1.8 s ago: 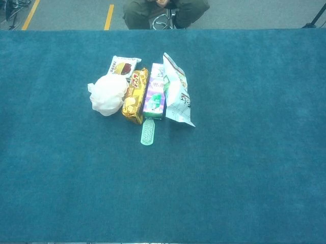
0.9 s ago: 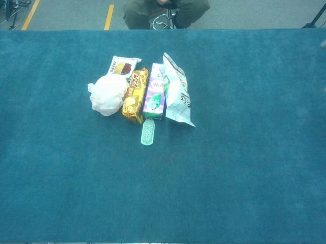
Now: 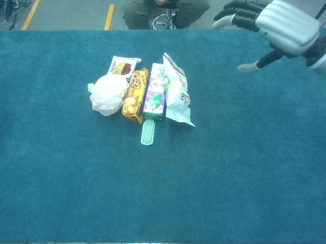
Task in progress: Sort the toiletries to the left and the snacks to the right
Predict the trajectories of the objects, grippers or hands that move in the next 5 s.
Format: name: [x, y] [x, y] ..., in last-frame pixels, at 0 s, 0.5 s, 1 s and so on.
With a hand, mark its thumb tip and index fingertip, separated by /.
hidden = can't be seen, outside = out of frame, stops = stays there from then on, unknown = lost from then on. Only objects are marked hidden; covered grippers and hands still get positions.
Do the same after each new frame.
white puffy snack bag: [177, 92] [177, 92] [177, 92] [177, 92] [180, 92] [187, 91] [208, 76] [246, 85] [257, 115] [262, 141] [263, 140]
purple toothpaste box: [155, 91] [155, 91] [155, 91] [156, 92] [157, 92] [166, 91] [172, 91] stops
right robot hand: [238, 68]/[213, 26] [213, 84]/[177, 51] [197, 97]/[154, 72] [194, 104]/[152, 82] [194, 105]/[158, 85] [195, 101]/[172, 86] [212, 86]/[192, 74] [251, 96]/[228, 85] [272, 124]/[238, 103] [283, 142]/[241, 108] [278, 97]/[242, 49]

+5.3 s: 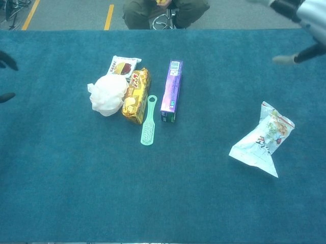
pale pink bath pouf: [108, 95] [108, 95] [108, 95] [108, 95] [106, 96] [95, 99] [61, 98] [25, 105] [26, 116] [29, 120] [30, 120]
left robot hand: [14, 95]/[17, 69] [72, 100]/[85, 59] [98, 108]/[116, 71] [109, 108]/[124, 77] [113, 104]/[123, 82] [106, 99]/[104, 86] [70, 95]/[63, 86] [32, 100]/[26, 92] [30, 112]/[36, 88] [36, 102]/[47, 51] [64, 90]/[71, 50]
right robot hand: [274, 59]/[247, 0] [271, 4]/[250, 0] outside outside [286, 1]/[265, 0] [288, 3]/[266, 0] [290, 4]/[268, 0] [292, 5]/[270, 0] [290, 7]/[269, 0] [289, 8]/[268, 0] outside

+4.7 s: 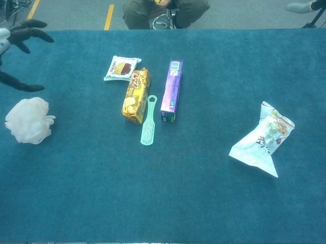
gold biscuit pack: [137, 96] [137, 96] [137, 96] [137, 96] [137, 96] [131, 94] [129, 93] [132, 91] [142, 81] [159, 79] [173, 98]
left robot hand: [43, 88]/[53, 41] [77, 91]/[83, 55] [108, 82]/[100, 62] [123, 81]/[111, 63] [147, 96]/[135, 76] [142, 97]/[132, 76] [136, 99]/[131, 79] [135, 98]/[134, 83] [143, 90]/[141, 76] [161, 89]/[160, 74] [174, 108]/[174, 93]

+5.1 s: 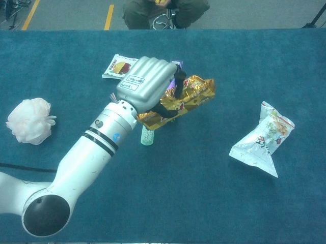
gold biscuit pack: [175, 102] [181, 115] [185, 125] [184, 133] stops
left robot hand: [177, 113]/[177, 97] [182, 126]/[183, 111] [185, 135]/[188, 120] [182, 138]/[192, 113] [157, 116]/[167, 89] [67, 71]/[68, 44] outside outside outside outside outside
right robot hand: outside outside outside outside outside [311, 4]/[293, 0] [222, 61]/[202, 32] [164, 100]/[142, 72] [155, 124]/[130, 103] [172, 139]/[146, 124] [178, 140]/[153, 127]

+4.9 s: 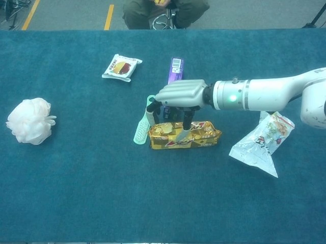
white puffy snack bag: [263, 140] [263, 140] [263, 140] [263, 140] [263, 140] [269, 142] [271, 146] stops
purple toothpaste box: [174, 88] [173, 84] stops
gold biscuit pack: [184, 135] [185, 134] [185, 132] [183, 125] [196, 108] [231, 112] [227, 120] [219, 125] stops
left robot hand: outside outside outside outside outside outside outside outside [24, 64]/[20, 37] [65, 77]/[67, 52] [116, 88]/[121, 65]
right robot hand: [177, 140]/[153, 127] [179, 141]/[154, 128] [178, 139]/[155, 126] [174, 129]/[155, 114] [195, 104]/[181, 88] [235, 104]/[222, 87] [253, 112]/[236, 93] [260, 105]/[241, 80] [263, 41]/[245, 14] outside outside

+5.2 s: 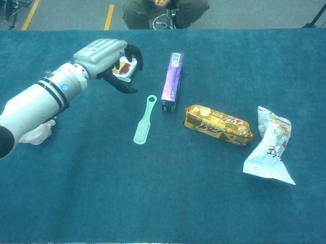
purple toothpaste box: [172, 82] [172, 82] [172, 82] [172, 81] [172, 82] [172, 82] [154, 74] [151, 74] stops
mint green brush: [145, 121] [145, 121] [145, 121] [145, 121] [145, 121] [145, 121] [135, 121] stops
left robot hand: [135, 90]/[141, 69] [166, 107]/[177, 85] [176, 112]/[188, 93] [183, 118]/[194, 99] [192, 122]/[204, 103] [187, 123]/[199, 104] [160, 115]/[169, 98] [161, 117]/[170, 99] [154, 86]/[163, 66] [143, 73]/[147, 57] [156, 71]/[149, 55]

